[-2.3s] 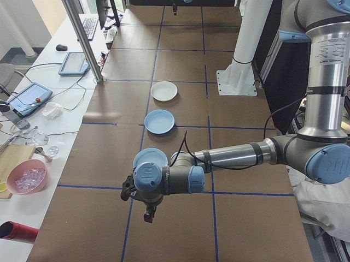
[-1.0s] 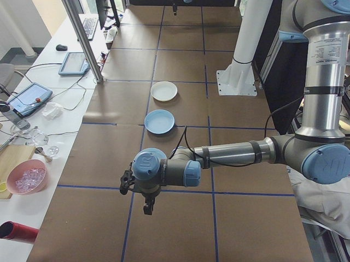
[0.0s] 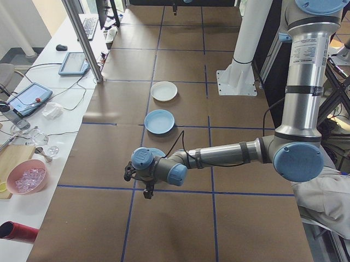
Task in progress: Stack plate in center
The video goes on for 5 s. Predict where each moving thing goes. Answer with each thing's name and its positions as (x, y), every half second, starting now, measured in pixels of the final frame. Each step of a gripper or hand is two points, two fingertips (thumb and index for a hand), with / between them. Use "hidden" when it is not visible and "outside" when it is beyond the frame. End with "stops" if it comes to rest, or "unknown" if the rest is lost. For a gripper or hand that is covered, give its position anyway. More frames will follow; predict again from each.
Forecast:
light blue plate: (150, 163) (150, 163) (150, 163) (150, 163) (150, 163) (151, 160) (152, 156) (153, 153) (158, 135) (161, 124) (162, 120)
left gripper: (148, 198)/(149, 195) (142, 192)/(144, 188) (141, 189)/(143, 184) (142, 187)/(143, 181) (143, 185)/(144, 178) (143, 180)/(145, 174) (143, 175)/(145, 171) (144, 171)/(145, 167) (147, 150)/(149, 147) (149, 136)/(151, 134) (150, 132)/(151, 129)

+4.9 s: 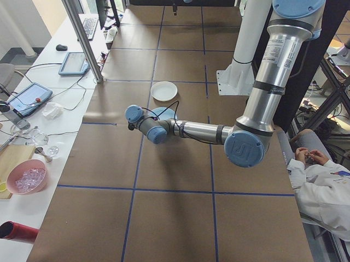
white plate: (164, 91) (164, 91) (164, 91) (164, 91) (164, 91) (164, 91) (164, 91) (164, 91) (164, 91) (164, 91) (157, 92)
left gripper: (150, 132)/(151, 129) (148, 132)/(150, 129) (147, 132)/(149, 128) (147, 120)/(150, 117) (148, 109)/(152, 107) (152, 100)/(156, 99) (153, 96)/(157, 96) (152, 96)/(155, 96) (151, 96)/(154, 96) (151, 96)/(154, 96) (144, 96)/(146, 97)

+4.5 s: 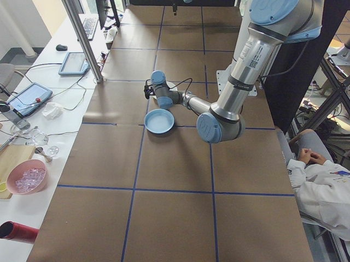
white plate: (164, 91) (157, 92) (150, 93) (151, 103) (155, 109) (157, 113) (159, 118) stops
left gripper: (151, 96)/(154, 96) (144, 96)/(146, 97) (137, 97)/(139, 98) (138, 107)/(140, 108) (140, 113)/(142, 114) (142, 118)/(145, 118) (144, 123)/(147, 123) (144, 124)/(147, 124) (144, 125)/(147, 125) (142, 138)/(145, 137) (138, 156)/(142, 153)
hand on the left: (310, 152)/(308, 149) (310, 152)/(308, 149) (310, 152)/(307, 149) (309, 153)/(307, 149) (306, 152)/(305, 148) (305, 151)/(304, 147) (305, 151)/(304, 147) (307, 151)/(306, 148) (309, 152)/(307, 148) (305, 151)/(304, 148) (302, 151)/(301, 147)

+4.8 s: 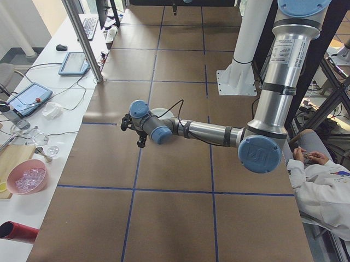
left gripper: (141, 147)/(143, 145) (136, 166)/(139, 163) (131, 184)/(136, 181) (131, 194)/(136, 191) (132, 197)/(137, 193) (131, 199)/(135, 196) (130, 202)/(134, 198) (129, 204)/(133, 200) (128, 205)/(133, 202) (128, 206)/(132, 203) (133, 207)/(136, 203)

